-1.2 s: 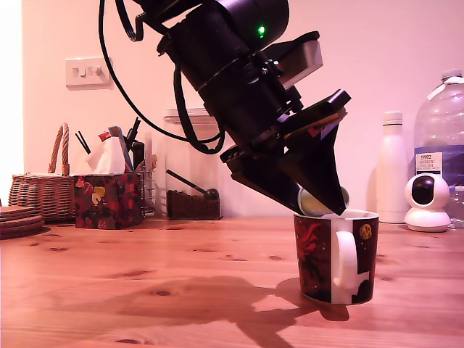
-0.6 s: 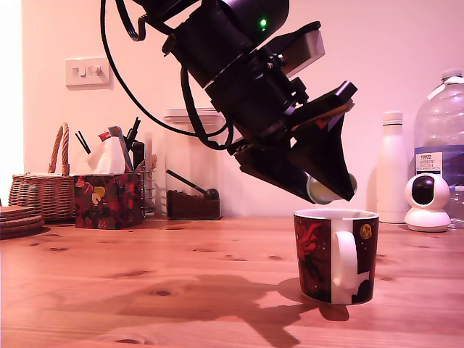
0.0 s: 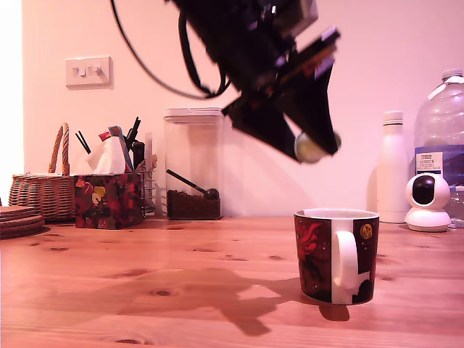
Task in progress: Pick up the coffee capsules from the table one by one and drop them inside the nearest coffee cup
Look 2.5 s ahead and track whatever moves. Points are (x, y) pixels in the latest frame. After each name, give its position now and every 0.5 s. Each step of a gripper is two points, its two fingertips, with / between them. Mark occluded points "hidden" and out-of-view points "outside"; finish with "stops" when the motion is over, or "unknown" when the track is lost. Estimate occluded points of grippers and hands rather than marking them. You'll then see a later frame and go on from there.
pale green coffee capsule: (317, 145) (315, 186) (323, 192) hidden hidden hidden
gripper: (307, 160)/(333, 153) (304, 201)/(330, 198) (311, 205)/(338, 203) (309, 201)/(342, 200) (305, 199)/(354, 197) (306, 82)/(327, 73)

